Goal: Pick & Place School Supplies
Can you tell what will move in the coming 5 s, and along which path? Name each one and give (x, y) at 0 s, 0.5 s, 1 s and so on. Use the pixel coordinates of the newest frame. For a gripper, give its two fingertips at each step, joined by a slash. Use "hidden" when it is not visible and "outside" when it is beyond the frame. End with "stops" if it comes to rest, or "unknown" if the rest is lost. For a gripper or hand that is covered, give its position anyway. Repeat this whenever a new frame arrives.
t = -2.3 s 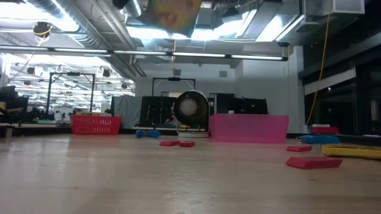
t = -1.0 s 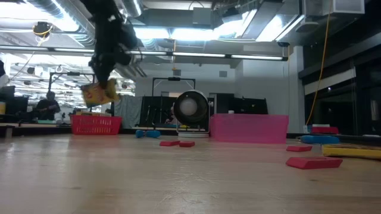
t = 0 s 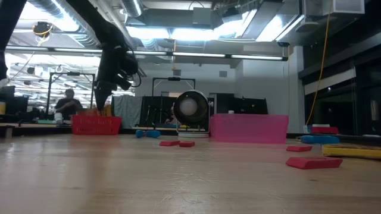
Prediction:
yellow and green crayon box: (358, 152) (358, 152) (358, 152) (358, 152) (357, 152) (356, 152) (355, 152) (278, 150) (278, 150) (273, 150) (252, 149)
pink eraser: (299, 149) (299, 149) (299, 149) (299, 149) (299, 149) (299, 149) (299, 149) (254, 147) (254, 147) (249, 147) (233, 147)
robot's left gripper: (99, 110)/(99, 110) (105, 99)/(107, 101) (136, 50)/(139, 45) (159, 3)/outside (177, 11)/outside (181, 13)/(185, 2) (180, 7)/outside (177, 5)/outside (140, 7)/outside outside outside
robot's right gripper: outside outside outside (356, 14)/(351, 20) outside outside outside (287, 140)/(287, 140) (249, 113)/(249, 113) (323, 145)/(324, 145) (289, 150)/(289, 150)

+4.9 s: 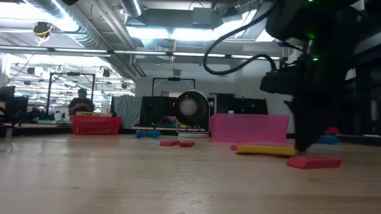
yellow and green crayon box: (267, 149) (191, 147) (186, 147) (181, 146) (181, 146) (181, 146) (181, 146) (181, 146) (182, 146) (183, 141) (183, 137)
pink eraser: (243, 147) (195, 144) hidden hidden hidden hidden hidden hidden hidden hidden hidden
pink eraser: (187, 144) (176, 144) hidden hidden hidden hidden hidden hidden hidden hidden (163, 144)
pink eraser: (170, 143) (164, 143) (160, 143) (155, 142) (155, 142) (155, 142) (155, 142) (155, 142) hidden (155, 142) (155, 142)
robot's left gripper: outside (121, 1)/outside (82, 19)/(87, 9) (115, 36)/(125, 15) (128, 43)/(138, 24) (130, 48)/(140, 30) (130, 48)/(140, 30) (129, 49)/(139, 31) (128, 50)/(138, 31) (125, 52)/(135, 33) (133, 64)/(142, 48)
robot's right gripper: (298, 150)/(299, 150) (232, 147)/(233, 147) (222, 89)/(223, 89) (217, 108)/(217, 109) (207, 132)/(207, 132) (202, 131)/(202, 131) (211, 146)/(211, 146) (201, 134)/(201, 134) (206, 140)/(206, 140) (212, 145)/(212, 145) (213, 145)/(213, 145)

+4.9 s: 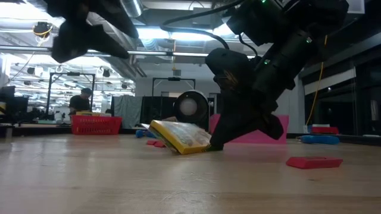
yellow and green crayon box: (183, 137) (183, 138) (185, 136) (183, 140) (182, 144) (181, 144) (182, 136) (178, 145) (173, 144) (171, 144) (174, 141)
robot's left gripper: (129, 58)/(138, 40) (159, 108)/(171, 94) (161, 126)/(175, 113) (162, 140)/(176, 129) (156, 142)/(170, 131) (152, 144)/(166, 134) (159, 132)/(173, 120) (150, 133)/(164, 124) (143, 134)/(157, 126) (141, 134)/(155, 126) (142, 126)/(156, 116)
robot's right gripper: (213, 145)/(213, 145) (213, 145)/(213, 145) (214, 146)/(214, 146) (213, 145)/(213, 145) (209, 141)/(209, 141) (208, 141)/(208, 141) (213, 152)/(213, 152) (206, 143)/(206, 143) (198, 129)/(198, 129) (194, 140)/(194, 140) (200, 153)/(200, 153)

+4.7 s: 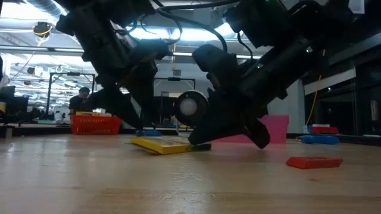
yellow and green crayon box: (170, 144) (177, 139) (184, 134) (189, 130) (187, 131) (166, 143) (156, 150) (156, 150) (158, 151) (162, 152) (164, 153)
robot's left gripper: (142, 129)/(156, 121) (148, 122)/(162, 111) (155, 113)/(166, 98) (143, 96)/(150, 84) (189, 102)/(203, 105) (174, 140)/(188, 143) (133, 91)/(134, 91) (133, 82)/(139, 74) (126, 103)/(138, 87) (127, 106)/(140, 89) (128, 105)/(141, 89)
robot's right gripper: (194, 147)/(194, 147) (201, 155)/(201, 155) (201, 155)/(201, 155) (197, 149)/(197, 149) (196, 148)/(196, 148) (197, 149)/(197, 149) (190, 115)/(190, 115) (176, 114)/(176, 115) (178, 141)/(179, 141) (187, 150)/(187, 150) (180, 123)/(181, 124)

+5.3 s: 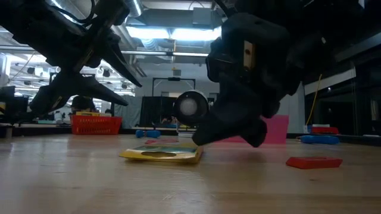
yellow and green crayon box: (164, 153) (170, 152) (170, 152) (170, 152) (170, 152) (172, 147) (177, 137) (178, 136) (177, 135) (162, 107) (129, 39)
robot's left gripper: (129, 105)/(141, 88) (129, 104)/(142, 87) (130, 102)/(143, 85) (130, 102)/(143, 84) (133, 98)/(146, 80) (132, 98)/(145, 80) (136, 97)/(150, 77) (148, 123)/(166, 104) (180, 139)/(195, 124) (182, 100)/(184, 98) (134, 34)/(135, 33)
robot's right gripper: (193, 139)/(193, 140) (207, 150)/(208, 150) (208, 151)/(208, 151) (210, 155)/(210, 156) (199, 140)/(199, 140) (209, 156)/(210, 157) (211, 158)/(211, 158) (210, 158)/(211, 158) (210, 157)/(210, 158) (210, 144)/(210, 145) (223, 133)/(223, 134)

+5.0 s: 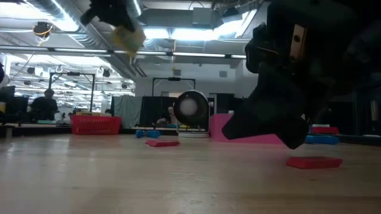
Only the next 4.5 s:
yellow and green crayon box: (129, 39) (105, 71) (102, 102) (96, 111) (90, 117) stops
pink eraser: (167, 143) (167, 143) (167, 143) (167, 143) (167, 143) (167, 143) (167, 143) (167, 143) (174, 143) (178, 144)
pink eraser: (155, 142) (155, 142) (155, 142) (155, 142) (155, 142) (155, 142) (155, 142) (155, 142) (162, 142) (167, 143)
robot's left gripper: (134, 34)/(135, 33) (112, 70)/(112, 70) (108, 102)/(109, 102) (103, 108)/(104, 109) (113, 96)/(119, 92) (119, 85)/(122, 79) (135, 123)/(139, 119) (152, 132)/(156, 131) (161, 148)/(165, 145) (160, 152)/(165, 149)
robot's right gripper: (223, 133)/(223, 134) (216, 119)/(216, 120) (214, 51)/(214, 52) (229, 30)/(229, 31) (228, 13)/(228, 14) (213, 4)/(213, 5) outside outside outside outside

